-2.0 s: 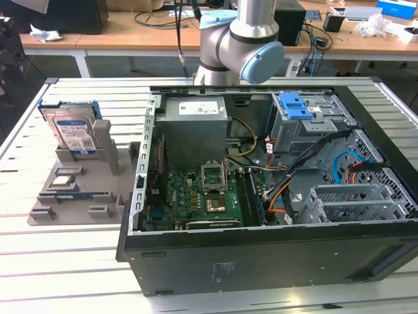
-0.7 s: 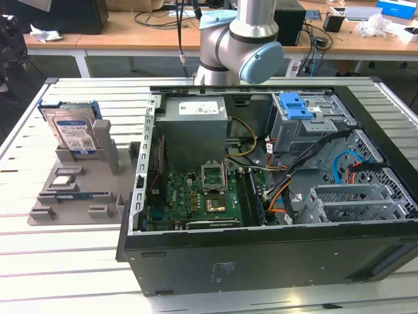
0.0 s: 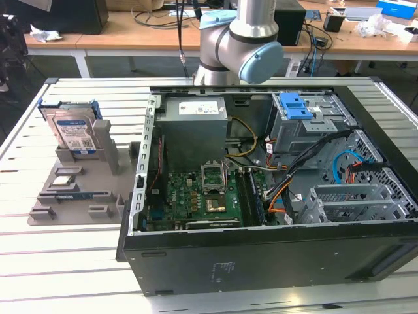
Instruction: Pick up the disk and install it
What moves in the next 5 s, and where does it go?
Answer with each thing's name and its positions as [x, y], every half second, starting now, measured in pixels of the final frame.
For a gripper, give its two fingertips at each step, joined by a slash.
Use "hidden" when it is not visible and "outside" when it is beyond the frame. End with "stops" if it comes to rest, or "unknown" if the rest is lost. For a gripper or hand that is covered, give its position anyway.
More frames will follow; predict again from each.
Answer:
black robot gripper: [9, 102]/[24, 78] [10, 102]/[25, 78] [12, 102]/[27, 78] [16, 102]/[30, 79] [22, 100]/[35, 80] [29, 100]/[41, 82] [36, 101]/[46, 84] [42, 102]/[52, 86] [47, 106]/[57, 90] [50, 110]/[59, 95] [53, 115]/[61, 100]

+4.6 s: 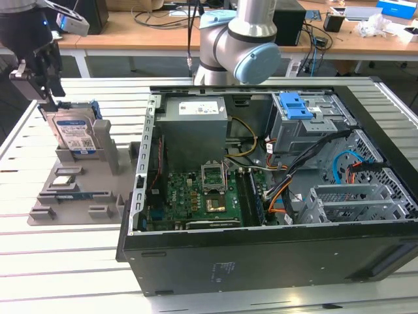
black robot gripper: [50, 111]/[59, 96] [54, 116]/[62, 102] [56, 120]/[64, 106] [58, 123]/[65, 109] [59, 125]/[67, 112] [61, 127]/[68, 115] [61, 127]/[67, 116] stops

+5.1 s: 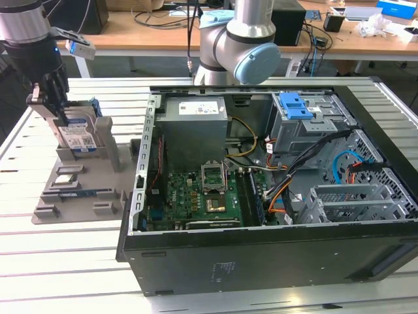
hard disk in blue caddy: [75, 126] [75, 125] [74, 123] [73, 121] [72, 118] [71, 116] [70, 113] [68, 110] [68, 108] [67, 106] [66, 103]
black robot gripper: [61, 125]/[65, 118] [61, 123]/[64, 116] [60, 121]/[63, 114] [59, 119]/[62, 112] [57, 116]/[61, 109] [56, 113]/[59, 106] [54, 111]/[58, 103] [53, 107]/[57, 100] [52, 105]/[56, 98] [51, 102]/[55, 95] [49, 99]/[53, 92]

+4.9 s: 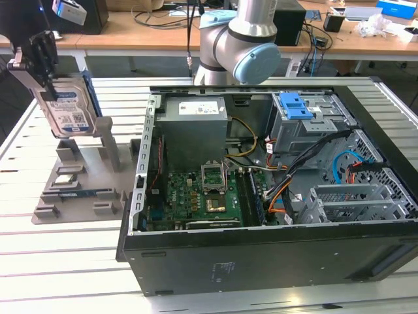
hard disk in blue caddy: [66, 104] [65, 101] [64, 98] [63, 94] [61, 90] [59, 86] [58, 83] [57, 79] [55, 75] [54, 71] [51, 65]
black robot gripper: [50, 100]/[54, 93] [48, 97]/[52, 90] [47, 93]/[51, 86] [44, 90]/[48, 82] [42, 85]/[46, 78] [41, 81]/[44, 74] [38, 77]/[42, 69] [36, 72]/[40, 65] [34, 68]/[39, 61] [32, 64]/[37, 57] [28, 57]/[33, 49]

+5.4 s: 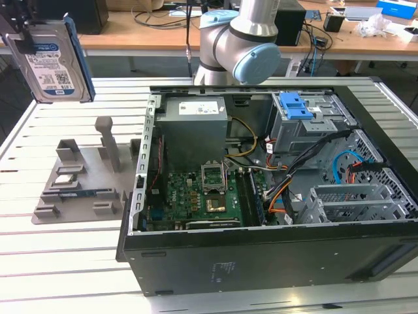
hard disk in blue caddy: [50, 62] [47, 56] [43, 44] [39, 35] [37, 30] [44, 29] [53, 29] [63, 29] [73, 29] [83, 29] [93, 29]
black robot gripper: [27, 53]/[31, 46] [24, 46]/[28, 39] [18, 33]/[23, 26] [13, 22]/[18, 15] [10, 17]/[15, 10] [17, 16]/[22, 9] [27, 16]/[32, 9] [38, 16]/[42, 9] [49, 16]/[53, 9] [61, 16]/[64, 9] [72, 16]/[75, 9]

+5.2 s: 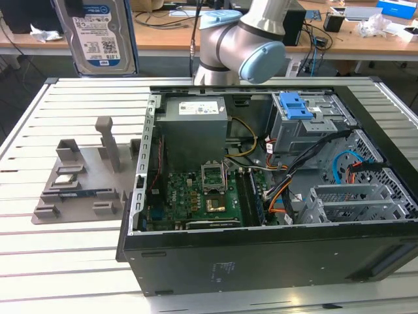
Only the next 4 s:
hard disk in blue caddy: [97, 29] [107, 29] [117, 29] [128, 29] [140, 29] [152, 29] [164, 29] [179, 29] [190, 29]
black robot gripper: [76, 16]/[80, 9] [87, 16]/[90, 9] [98, 16]/[100, 9] [110, 16]/[113, 9] [123, 16]/[126, 9] [137, 16]/[139, 9] [149, 17]/[151, 9] [165, 17]/[166, 9] [177, 17]/[178, 9]

